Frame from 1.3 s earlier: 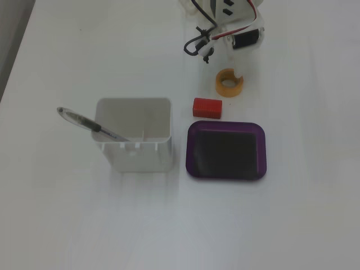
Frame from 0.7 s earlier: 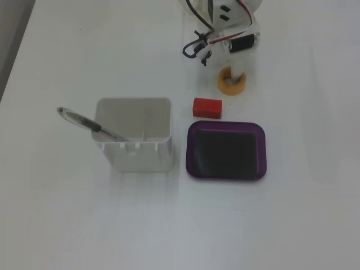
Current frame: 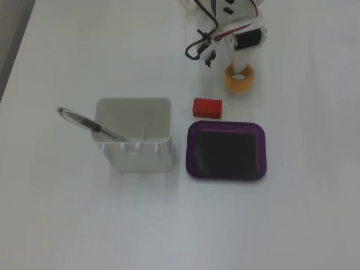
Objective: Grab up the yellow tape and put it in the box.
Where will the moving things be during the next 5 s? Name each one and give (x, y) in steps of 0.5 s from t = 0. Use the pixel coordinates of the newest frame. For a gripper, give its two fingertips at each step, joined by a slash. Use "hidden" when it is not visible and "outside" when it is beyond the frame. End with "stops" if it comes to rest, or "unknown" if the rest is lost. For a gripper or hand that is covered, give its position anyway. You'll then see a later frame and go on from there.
yellow tape roll: (240, 78) (238, 104) (235, 130) (233, 156) (237, 153) (240, 150) stops
white plastic pen holder: (134, 134) (132, 134) (129, 134) stops
clear pen with black grip: (92, 124) (88, 124) (85, 124) (82, 124) stops
gripper: (239, 70)/(239, 70) (259, 84)/(259, 84) (250, 140)/(250, 140) (237, 142)/(237, 142) (242, 132)/(243, 136) (251, 92)/(259, 100) (235, 38)/(241, 44) (227, 46)/(231, 50) (225, 60)/(228, 62) (224, 61)/(225, 62) (224, 61)/(224, 61)

